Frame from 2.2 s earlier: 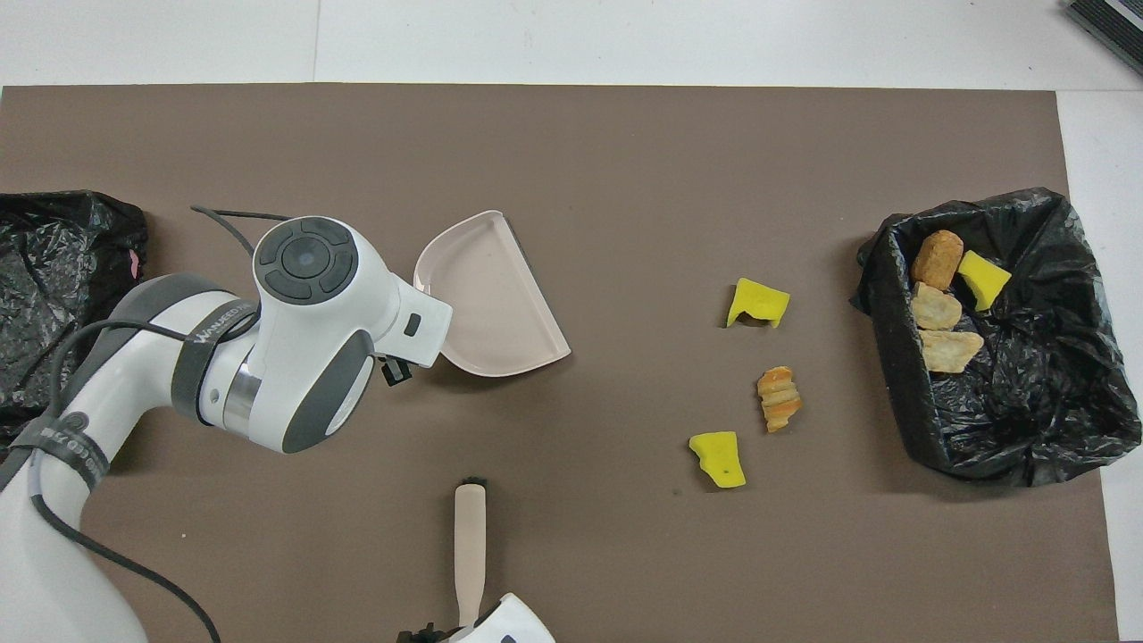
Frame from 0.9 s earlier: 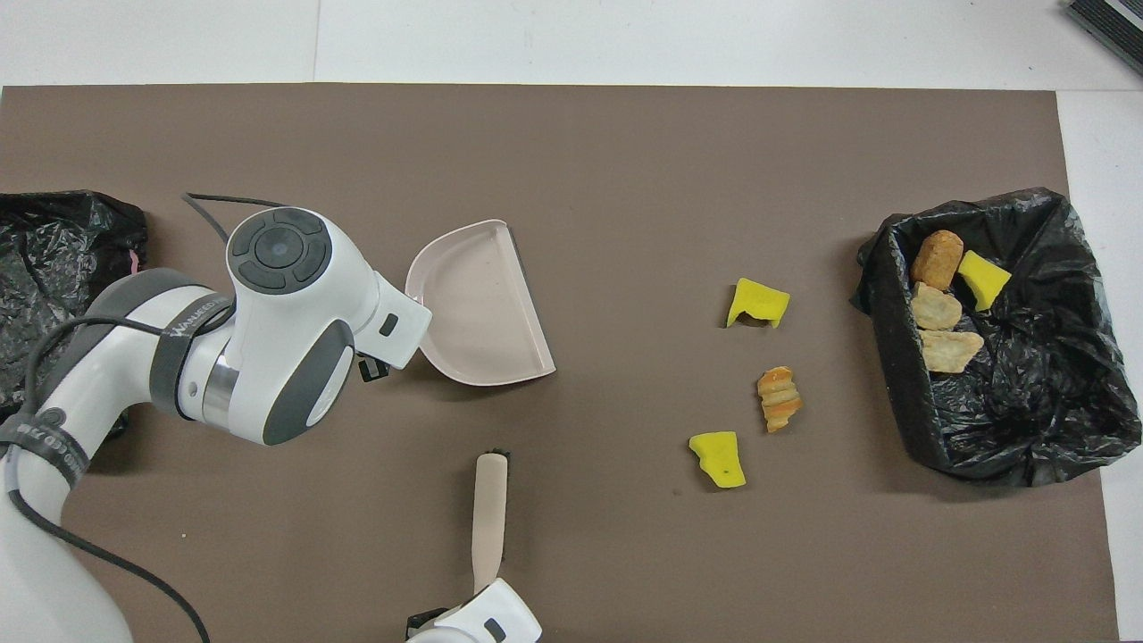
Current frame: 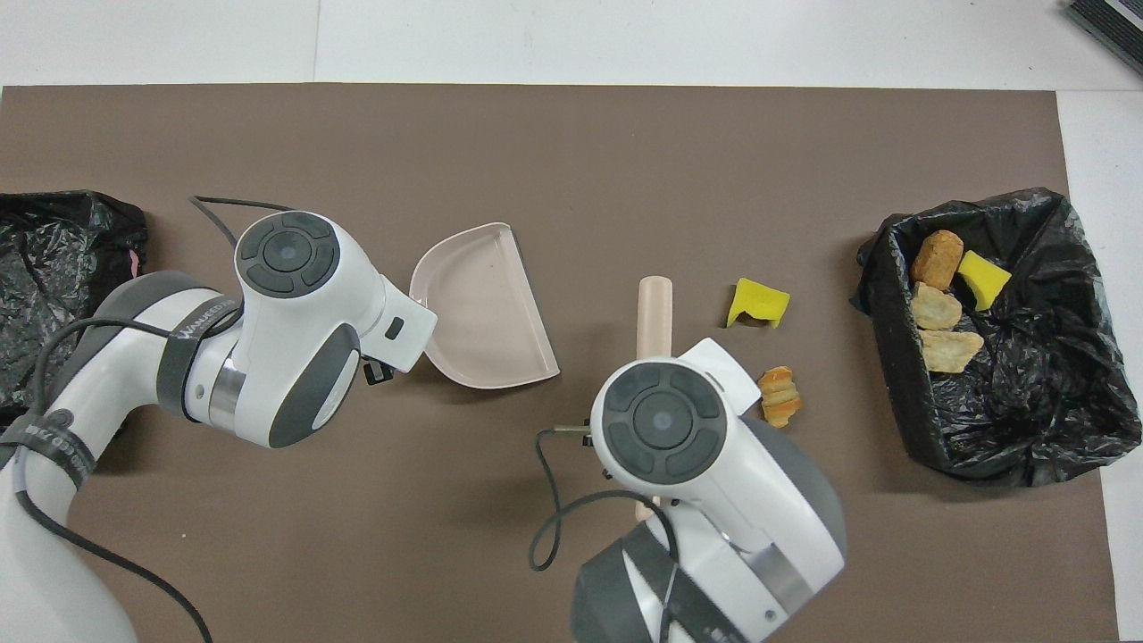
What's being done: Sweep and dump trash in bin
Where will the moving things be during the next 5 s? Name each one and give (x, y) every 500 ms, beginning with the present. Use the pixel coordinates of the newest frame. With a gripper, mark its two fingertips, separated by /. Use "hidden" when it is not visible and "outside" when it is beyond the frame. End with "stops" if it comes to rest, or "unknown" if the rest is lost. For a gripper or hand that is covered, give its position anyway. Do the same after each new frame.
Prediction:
beige dustpan: (461, 316) (461, 316) (461, 316) (469, 321) (482, 340) (489, 361) (485, 363) (483, 363) (485, 367) (493, 380) (513, 413)
beige hand brush: (652, 395) (768, 324) (832, 297) (764, 336) (677, 354) (588, 370) (652, 374) (758, 396) (826, 416) (816, 433) (708, 425)
yellow sponge piece: (757, 302) (757, 302) (757, 302) (708, 307) (624, 314) (527, 325) (524, 327) (519, 326) (519, 329) (527, 340) (548, 373)
striped pastry piece: (779, 398) (779, 398) (779, 398) (779, 398) hidden (779, 398) hidden hidden (778, 398) (777, 398) (683, 383)
robot's left gripper: (381, 346)/(375, 324) (381, 345)/(374, 323) (381, 344)/(374, 322) (397, 354)/(391, 332) (420, 383)/(416, 360) (413, 384)/(410, 362) (406, 383)/(403, 360) (401, 382)/(398, 359) (403, 384)/(400, 361) (433, 427)/(433, 403) (444, 447)/(443, 423)
robot's right gripper: (667, 436)/(647, 434) (779, 362)/(759, 364) (841, 348)/(822, 350) (756, 376)/(739, 380) (628, 401)/(611, 403) (609, 407)/(590, 408) (733, 413)/(713, 415) (830, 447)/(809, 446) (852, 484)/(832, 482) (766, 468)/(748, 467) (638, 454)/(620, 452)

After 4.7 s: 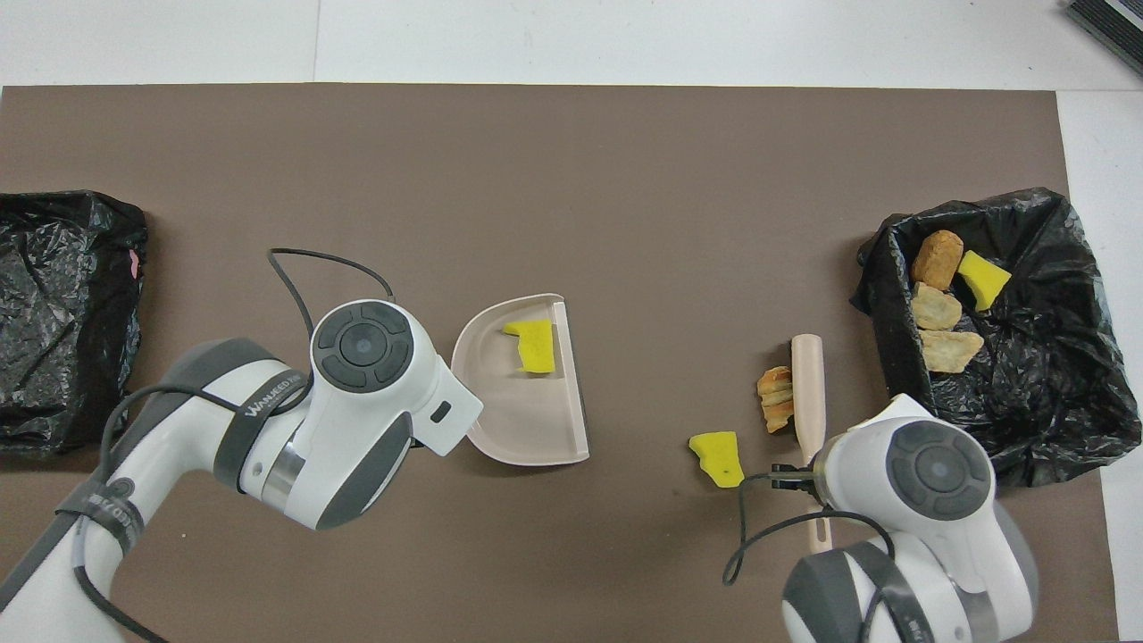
beige dustpan: (497, 386) (525, 432) (508, 417) (504, 413) (509, 418) (511, 424) (498, 419) (474, 406) (361, 314) (199, 286) (11, 288)
beige hand brush: (813, 439) (636, 415) (641, 446) (737, 458) (743, 487) (636, 467) (620, 447) (655, 419) (604, 448) (535, 494) (489, 527)
yellow sponge piece: (530, 345) (560, 392) (502, 418) (499, 415) (503, 419) (505, 424) (492, 419) (467, 404) (349, 320) (190, 292) (4, 293)
striped pastry piece: (777, 398) (618, 372) (569, 387) (567, 381) (572, 387) (566, 387) (549, 378) (526, 364) (417, 270) (257, 238) (46, 243)
yellow sponge piece: (718, 459) (718, 459) (718, 459) (718, 459) (701, 450) (603, 435) (547, 428) (517, 413) (407, 323) (249, 297) (41, 303)
robot's left gripper: (444, 441)/(444, 417) (440, 445)/(439, 421) (427, 433)/(425, 410) (426, 433)/(424, 410) (430, 436)/(428, 413) (430, 441)/(429, 417) (426, 441)/(425, 417) (387, 412)/(387, 389) (249, 331)/(247, 305) (15, 307)/(10, 278) outside
robot's right gripper: (708, 460)/(689, 459) (617, 467)/(598, 467) (671, 491)/(651, 493) (761, 523)/(741, 519) (747, 522)/(729, 518) (635, 504)/(616, 502) (603, 505)/(583, 502) (670, 459)/(649, 458) (614, 492)/(593, 492) (508, 566)/(489, 565) (497, 579)/(478, 578)

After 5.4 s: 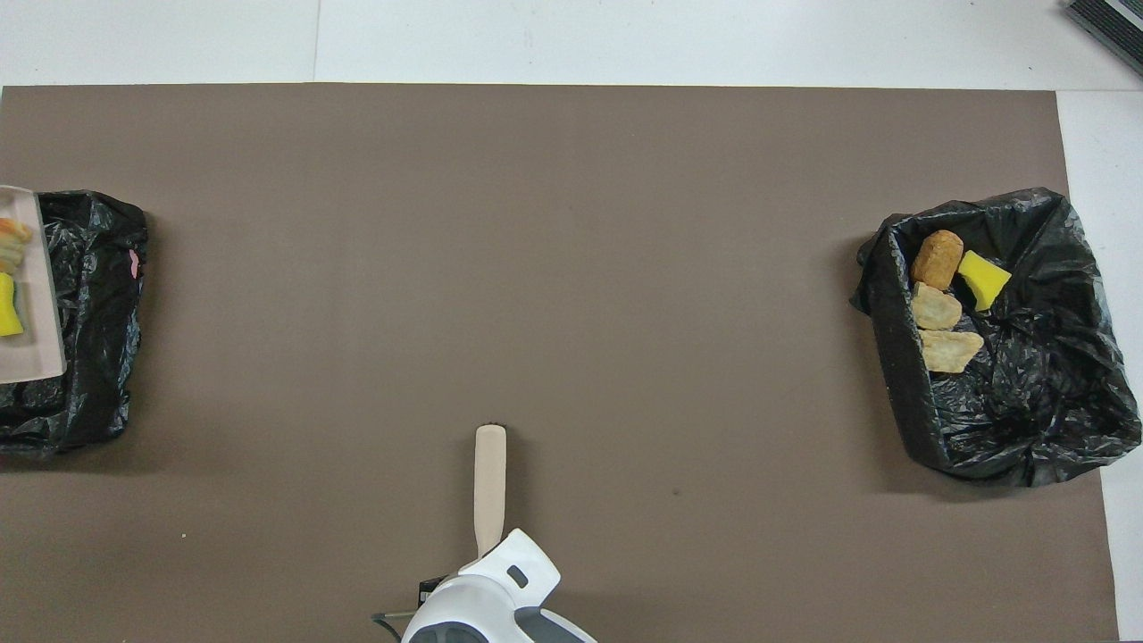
beige dustpan: (4, 286) hidden hidden hidden hidden (90, 254) (363, 250) (426, 258) (497, 278) stops
striped pastry piece: (7, 245) (2, 252) (42, 278) (30, 280) (30, 280) hidden hidden hidden (30, 280) (30, 280) hidden
robot's left gripper: outside outside outside outside outside (76, 284)/(66, 257) (331, 318)/(311, 303) (452, 333)/(428, 326) (491, 342)/(468, 339) (483, 315)/(417, 310) (295, 297)/(201, 287)
robot's right gripper: (503, 581)/(470, 580) (537, 558)/(463, 559) (671, 436)/(589, 449) (841, 328)/(758, 346) (987, 291)/(897, 301) (1117, 301)/(1019, 298) stops

